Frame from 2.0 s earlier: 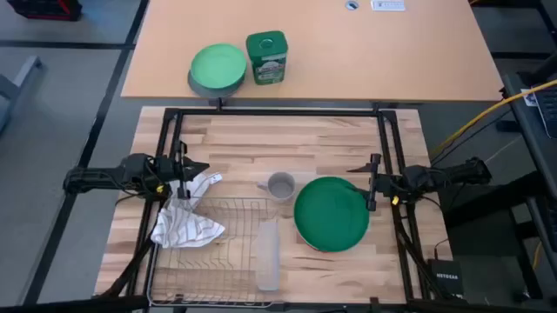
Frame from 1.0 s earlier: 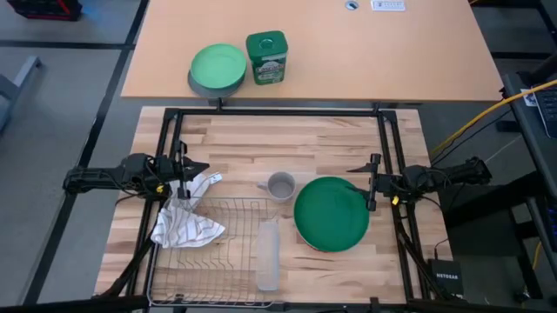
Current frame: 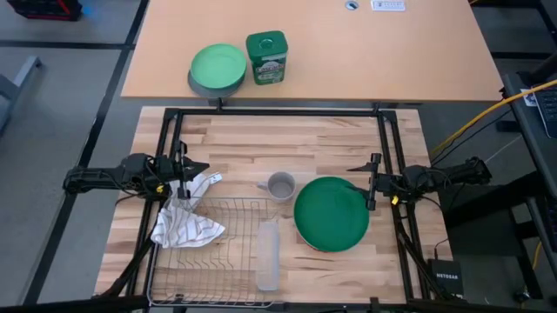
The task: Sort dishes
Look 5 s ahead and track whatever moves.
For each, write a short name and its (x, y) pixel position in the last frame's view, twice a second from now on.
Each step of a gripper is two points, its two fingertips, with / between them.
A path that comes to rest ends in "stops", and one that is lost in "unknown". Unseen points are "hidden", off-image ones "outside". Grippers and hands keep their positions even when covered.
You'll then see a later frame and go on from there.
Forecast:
robot's right gripper: (345, 185)/(347, 171) (345, 185)/(347, 171) (346, 190)/(346, 176) (350, 187)/(347, 174) (357, 164)/(357, 153) (359, 150)/(363, 142) (347, 172)/(349, 162) (345, 181)/(351, 170) (341, 186)/(347, 175) (342, 185)/(344, 181) (337, 183)/(338, 182)

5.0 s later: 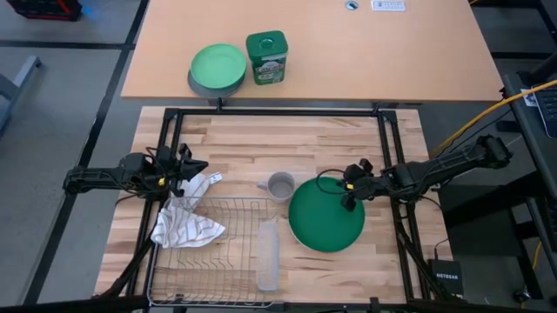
white striped towel: (184, 215) (184, 215) (184, 215) (184, 215) (184, 215) (184, 215) (184, 214) (184, 213) (184, 210) (186, 197) (197, 171)
robot's left gripper: (208, 165)/(208, 165) (200, 177)/(200, 177) (207, 193)/(207, 193) (203, 233)/(203, 233) (205, 234)/(203, 241) (199, 242)/(195, 253) (201, 244)/(197, 254) (201, 246)/(200, 248) (198, 241)/(198, 241) (195, 177)/(195, 177) (196, 131)/(196, 132)

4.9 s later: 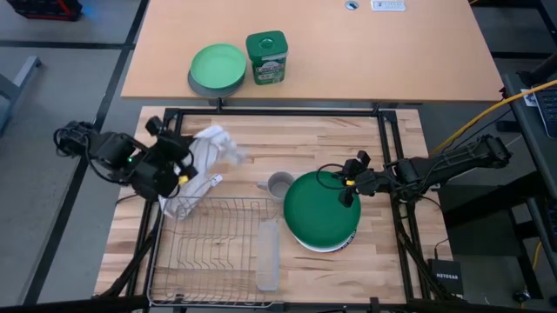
dark green plate: (322, 210) (321, 210) (323, 207) (322, 203) (319, 195) (310, 186) (302, 183) (294, 179) (294, 175) (291, 170) (273, 152)
robot's left gripper: (196, 135)/(196, 135) (197, 124)/(201, 128) (211, 130)/(218, 138) (224, 142)/(229, 150) (241, 161)/(244, 170) (256, 173)/(260, 182) (265, 171)/(269, 179) (267, 156)/(272, 164) (269, 154)/(269, 155) (264, 148)/(264, 148) (248, 132)/(248, 132)
robot's right gripper: (333, 175)/(333, 174) (331, 175)/(331, 174) (330, 174)/(330, 173) (330, 167)/(330, 166) (326, 160)/(327, 159) (319, 152)/(320, 152) (307, 152)/(307, 152) (306, 152)/(306, 152) (306, 153)/(306, 150) (305, 149)/(310, 139) (312, 137)/(318, 126)

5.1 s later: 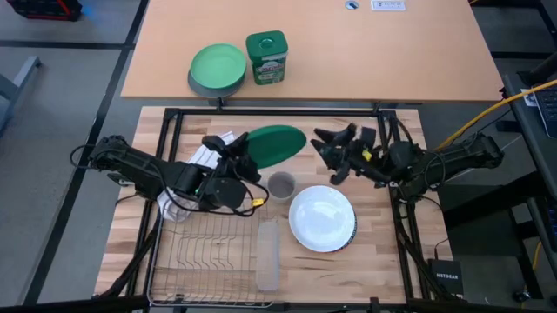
dark green plate: (269, 148) (261, 147) (259, 156) (257, 155) (254, 156) (253, 163) (263, 162) (272, 153) (278, 146) (269, 161) (260, 176)
robot's left gripper: (248, 132)/(248, 132) (248, 135)/(248, 135) (248, 143)/(248, 143) (249, 143)/(249, 143) (249, 148)/(249, 148) (259, 161)/(259, 161) (258, 160)/(258, 161) (260, 162)/(262, 166) (254, 162)/(260, 171) (214, 152)/(225, 165) (198, 154)/(208, 168)
robot's right gripper: (311, 142)/(313, 133) (302, 163)/(302, 163) (294, 150)/(296, 154) (284, 147)/(284, 152) (286, 142)/(286, 147) (277, 152)/(278, 156) (276, 150)/(276, 150) (274, 153)/(274, 153) (273, 160)/(273, 160) (280, 202)/(280, 202) (286, 219)/(285, 219)

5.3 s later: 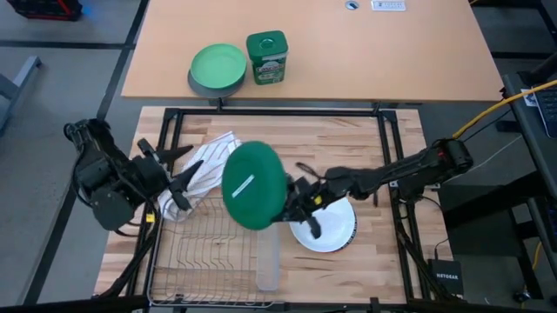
dark green plate: (255, 185) (227, 203) (200, 220) (196, 226) (199, 230) (197, 233) (196, 236) (197, 237) stops
robot's left gripper: (193, 145)/(202, 158) (180, 127)/(189, 139) (178, 125)/(187, 137) (179, 125)/(187, 137) (179, 125)/(187, 138) (178, 125)/(187, 138) (178, 124)/(187, 138) (181, 129)/(190, 143) (195, 159)/(196, 176) (198, 183)/(197, 198) (216, 211)/(213, 224)
robot's right gripper: (269, 221)/(269, 221) (222, 242)/(221, 242) (200, 251)/(200, 251) (199, 258)/(199, 258) (200, 257)/(200, 257) (188, 264)/(188, 264) (192, 264)/(192, 263) stops

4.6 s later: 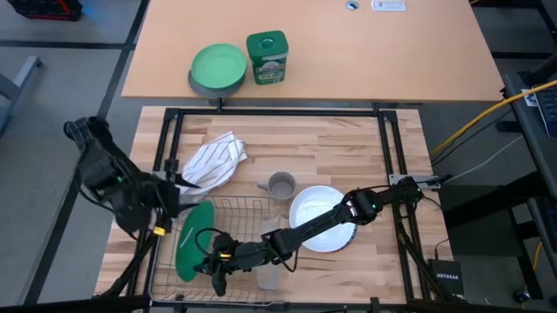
dark green plate: (195, 241) (195, 241) (195, 243) (194, 243) (190, 243) (184, 245) (178, 246) (173, 245) (169, 245) stops
robot's left gripper: (201, 188)/(200, 203) (219, 213)/(215, 227) (223, 218)/(218, 231) (218, 216)/(214, 229) (207, 222)/(202, 235) (198, 227)/(192, 241) (183, 228)/(177, 242) (168, 233)/(162, 247) (170, 236)/(164, 250) (188, 228)/(183, 242) (216, 208)/(213, 222)
robot's right gripper: (193, 266)/(194, 264) (193, 266)/(194, 264) (193, 267)/(194, 264) (193, 269)/(194, 266) (193, 268)/(194, 266) (193, 269)/(194, 267) (193, 272)/(194, 269) (193, 272)/(194, 269) (190, 271)/(191, 268) (200, 257)/(200, 254) (270, 207)/(271, 203)

